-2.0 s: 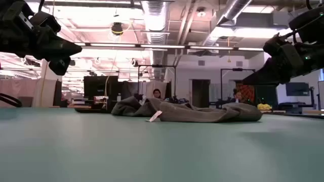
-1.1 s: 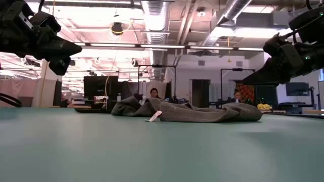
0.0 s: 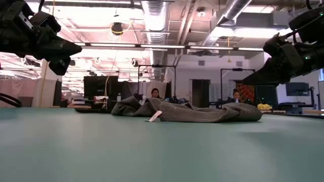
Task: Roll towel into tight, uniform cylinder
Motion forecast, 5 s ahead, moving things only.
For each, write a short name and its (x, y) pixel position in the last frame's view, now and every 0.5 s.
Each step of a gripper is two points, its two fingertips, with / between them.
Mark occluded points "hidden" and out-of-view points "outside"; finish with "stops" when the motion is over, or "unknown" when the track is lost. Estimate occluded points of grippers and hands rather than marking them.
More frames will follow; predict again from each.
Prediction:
gray towel: (186, 112) (186, 112) (186, 112) (186, 112) (186, 112) (186, 112) (186, 107) (191, 103) (205, 110) (210, 113) (211, 113)
left gripper: (82, 50)/(81, 48) (82, 50)/(81, 48) (85, 49)/(84, 47) (88, 52)/(87, 50) (94, 56)/(93, 55) (100, 63)/(99, 61) (102, 65)/(101, 63) (101, 74)/(100, 72) (101, 76)/(100, 74) stops
right gripper: (242, 82)/(242, 81) (242, 82)/(242, 81) (241, 82)/(241, 80) (233, 70)/(234, 69) (236, 94)/(233, 91) (236, 113)/(233, 112) (215, 68)/(213, 66) (227, 52)/(225, 50) (256, 73)/(254, 72) (247, 76)/(244, 74) (239, 110)/(235, 108)

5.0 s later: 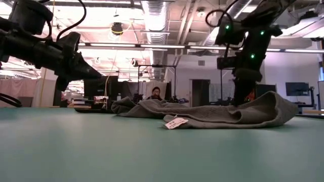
gray towel: (211, 113) (213, 112) (216, 97) (238, 84) (261, 71) (217, 108) (216, 107) (216, 108) (216, 108) (216, 108) (200, 96)
left gripper: (101, 77)/(100, 75) (100, 80)/(99, 78) (100, 80)/(99, 78) (100, 80)/(99, 78) (100, 80)/(99, 78) (100, 80)/(99, 78) (120, 60)/(119, 58) (149, 76)/(153, 73) (159, 91)/(163, 87) (154, 105)/(158, 101) (140, 82)/(143, 80)
right gripper: (239, 110)/(235, 108) (240, 104)/(237, 103) (223, 52)/(220, 51) (213, 26)/(210, 25) (202, 0)/(200, 0) (217, 83)/(215, 82) (211, 78)/(209, 76) (212, 79)/(210, 78) (213, 81)/(211, 79) (215, 83)/(213, 81) (219, 70)/(217, 69)

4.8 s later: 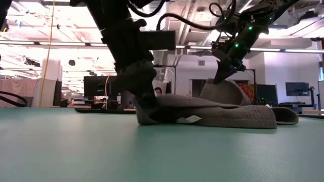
gray towel: (216, 108) (176, 77) (157, 70) (145, 92) (136, 105) (136, 104) (134, 105) (133, 108) (150, 97) (165, 78) (172, 36)
left gripper: (152, 113)/(155, 110) (123, 36)/(126, 35) (101, 1)/(103, 0) (76, 42)/(79, 40) (63, 70)/(67, 67) (66, 64)/(69, 61) (62, 70)/(66, 67) (59, 80)/(62, 77) (70, 59)/(74, 55) (84, 33)/(87, 31) (103, 0)/(106, 0)
right gripper: (216, 84)/(214, 82) (225, 50)/(223, 48) (234, 48)/(232, 45) (242, 66)/(240, 64) (254, 78)/(248, 74) (201, 70)/(198, 63) (145, 93)/(142, 89) (137, 101)/(134, 98) (161, 60)/(158, 57) (190, 21)/(188, 19) (236, 0)/(233, 0)

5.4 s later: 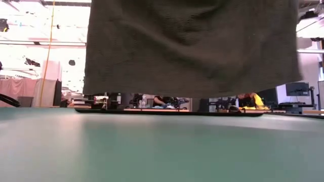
gray towel: (190, 30) (191, 43) (181, 63) (188, 70) (191, 77) (184, 87) (178, 98) (176, 105) (172, 109) (170, 112) (167, 111)
left gripper: (104, 0)/(106, 0) (100, 0)/(103, 0) (90, 11)/(93, 10) (88, 10)/(91, 8) (89, 13)/(91, 11) (87, 26)/(90, 25) (86, 40)/(89, 39) (68, 68)/(71, 67) (47, 86)/(50, 84) (39, 91)/(42, 90) (31, 88)/(34, 87)
right gripper: (258, 0)/(256, 0) (263, 0)/(261, 0) (251, 0)/(249, 0) (252, 0)/(249, 0) (254, 8)/(251, 8) (250, 22)/(248, 21) (247, 36)/(245, 34) (261, 50)/(258, 48) (282, 66)/(279, 64) (306, 79)/(304, 77) (323, 83)/(323, 82)

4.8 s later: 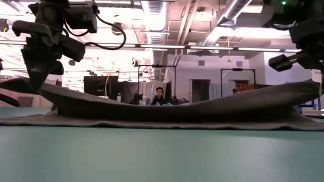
left gripper: (35, 89)/(38, 88) (25, 86)/(28, 85) (9, 105)/(13, 103) (4, 114)/(7, 112) (3, 114)/(7, 112) (1, 114)/(3, 112) (0, 114)/(2, 112) (0, 113)/(1, 111) (2, 111)/(4, 109) (5, 108)/(8, 106) (8, 102)/(12, 101)
right gripper: (323, 82)/(322, 81) (323, 85)/(323, 83) (323, 82)/(323, 80) (323, 83)/(323, 81) (323, 85)/(323, 84) (323, 83)/(323, 81) (323, 81)/(321, 80) (323, 81)/(312, 82) (275, 68)/(265, 69) (234, 64)/(229, 63) (252, 88)/(246, 88)

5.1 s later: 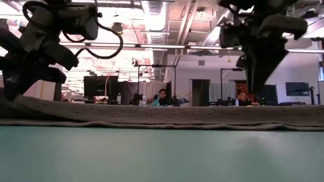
right gripper: (256, 93)/(250, 93) (273, 116)/(265, 115) (279, 125)/(271, 122) (279, 122)/(271, 120) (276, 123)/(271, 121) (274, 124)/(270, 122) stops

